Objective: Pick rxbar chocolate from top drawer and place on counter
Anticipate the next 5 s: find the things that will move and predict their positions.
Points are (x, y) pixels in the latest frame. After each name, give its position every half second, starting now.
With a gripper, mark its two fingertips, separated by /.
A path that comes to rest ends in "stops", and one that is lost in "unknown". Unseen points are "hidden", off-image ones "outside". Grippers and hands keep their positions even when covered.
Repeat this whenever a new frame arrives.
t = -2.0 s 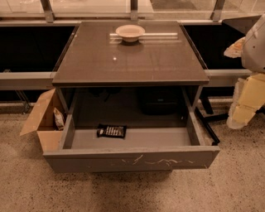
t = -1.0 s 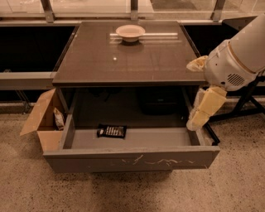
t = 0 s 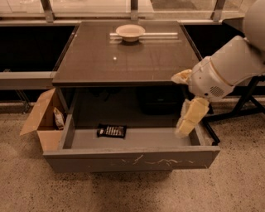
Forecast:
robot gripper with yellow fingers: (179, 135)/(172, 79) (165, 141)/(157, 92) (152, 143)/(149, 100) (144, 141)/(146, 101) (138, 138)/(143, 100) (133, 134)/(138, 98) (124, 133)/(132, 97) (117, 136)/(125, 100) (112, 138)/(120, 103) (109, 142)/(117, 107) (108, 145)/(116, 110)

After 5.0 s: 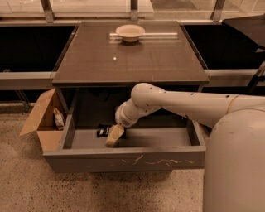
black chocolate RXBAR: (112, 131) (112, 131) (112, 132) (113, 132) (113, 132) (118, 124) (121, 106) (121, 104) (122, 91) (126, 75) (135, 61)
robot gripper with yellow fingers: (108, 145)/(116, 110) (107, 147)/(114, 113) (106, 145)/(112, 117) (106, 141)/(110, 122) (105, 137)/(107, 127) (110, 129)/(111, 117) (114, 111)/(115, 98) (113, 109)/(114, 96) (114, 97)/(115, 82) (117, 81)/(118, 64) (126, 67)/(127, 49)

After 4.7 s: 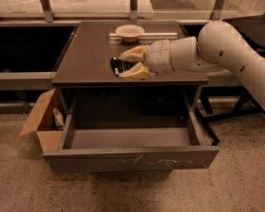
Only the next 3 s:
black chocolate RXBAR: (128, 69) (139, 57) (148, 49) (151, 49) (147, 57) (143, 66) (143, 66)
robot gripper with yellow fingers: (119, 75)/(120, 58) (129, 62)/(131, 45) (139, 53)/(140, 37) (142, 51)/(145, 37) (142, 55)/(151, 33) (143, 61)/(157, 27) (146, 67)/(162, 21)

